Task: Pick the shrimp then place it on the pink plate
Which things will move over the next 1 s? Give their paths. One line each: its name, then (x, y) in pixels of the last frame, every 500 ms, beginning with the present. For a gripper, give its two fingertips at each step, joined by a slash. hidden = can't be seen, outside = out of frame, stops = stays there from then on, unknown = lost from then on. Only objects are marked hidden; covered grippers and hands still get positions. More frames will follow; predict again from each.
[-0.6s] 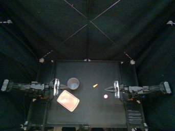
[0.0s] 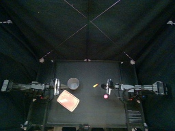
right gripper: (102, 87)/(102, 86) (99, 90)/(100, 85) (97, 89)/(97, 83)

